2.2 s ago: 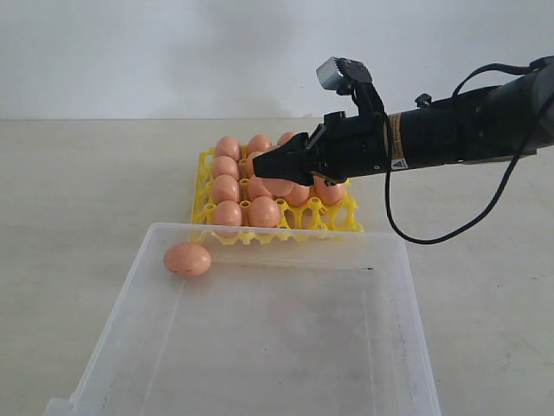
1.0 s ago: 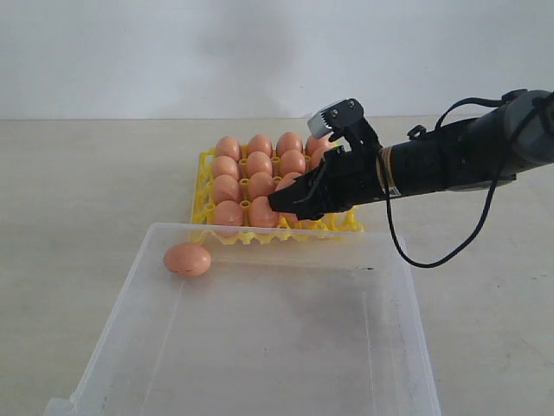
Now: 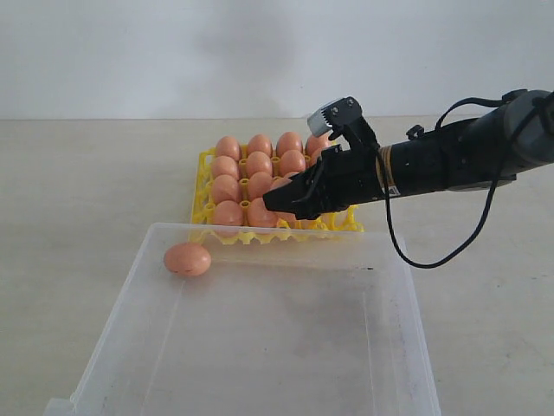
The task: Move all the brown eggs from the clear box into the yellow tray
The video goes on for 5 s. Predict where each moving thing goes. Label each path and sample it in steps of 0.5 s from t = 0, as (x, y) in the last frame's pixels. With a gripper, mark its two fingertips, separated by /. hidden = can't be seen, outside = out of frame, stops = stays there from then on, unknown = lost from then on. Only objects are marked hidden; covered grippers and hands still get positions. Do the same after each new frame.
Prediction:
brown egg: (286, 198) (299, 211) stops
brown egg: (187, 259) (187, 259) (187, 259) (187, 259) (187, 259) (187, 259) (187, 259) (187, 259) (186, 259) (187, 258) (198, 256)
robot's right gripper: (267, 201)/(283, 189) (268, 204)/(292, 187) (244, 117)/(251, 115) (226, 174)/(227, 173) (240, 83)/(240, 83) (413, 129)/(413, 129) (269, 240)/(269, 239) (175, 275)/(177, 258) (144, 277)/(145, 241) (167, 277)/(169, 242) (183, 270)/(191, 238)

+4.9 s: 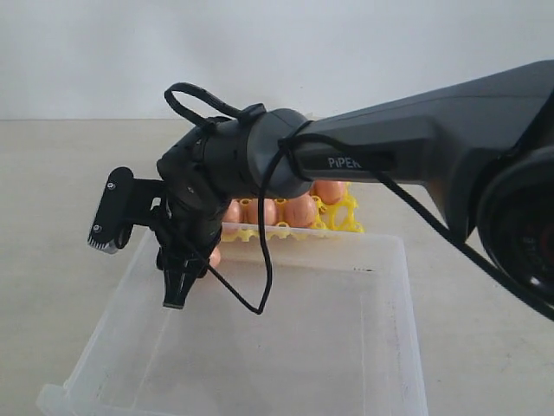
brown egg: (197, 256) (203, 259) (227, 290) (235, 292) (226, 315) (208, 294) (267, 224) (365, 157) (439, 93) hidden hidden
clear plastic box: (255, 324) (256, 324) (290, 345) (304, 354) stops
robot's right gripper: (182, 270)/(188, 238) (189, 277)/(196, 246) (224, 306)/(233, 275) (209, 306)/(221, 274) (200, 353)/(211, 318) (136, 323)/(160, 298) (240, 203)/(256, 212) (382, 101)/(390, 118) (430, 68)/(447, 71) outside outside

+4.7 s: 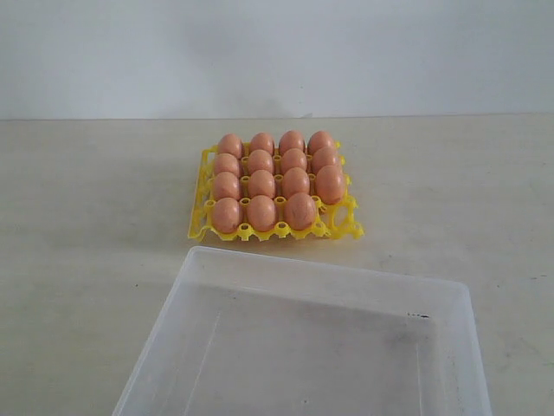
brown egg: hidden hidden hidden hidden hidden hidden (344, 110) hidden hidden hidden (406, 93)
robot's right gripper: outside outside outside outside outside outside (331, 88)/(360, 72) (348, 181)/(378, 166) (383, 196)/(401, 164) (443, 111)/(479, 86) outside/(470, 3)

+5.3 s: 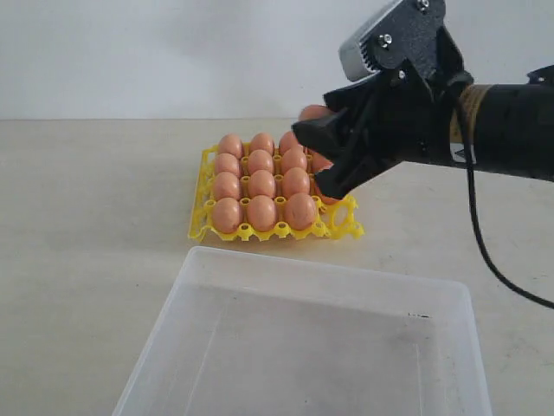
brown egg: (317, 127) (305, 152) (303, 170) (327, 167) (337, 187) (341, 196) (338, 192) (336, 199) (338, 204) (337, 209) (338, 211)
robot's right gripper: (294, 127)/(320, 101) (298, 94)/(307, 100) (287, 165)/(297, 161) (322, 150)/(335, 151) (328, 191)/(343, 187) (335, 174)/(352, 168) (333, 175)/(349, 166) (318, 192)/(334, 180) (325, 199)/(342, 188) (323, 202)/(345, 187) (357, 92)/(359, 92)

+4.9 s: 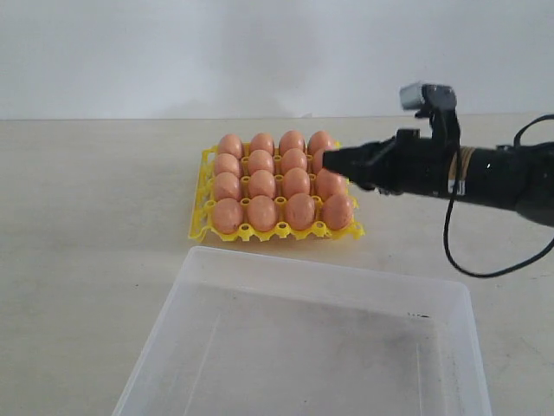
robot's right gripper: (325, 155)/(337, 154) outside outside (527, 376)/(527, 376) outside outside outside outside outside stops

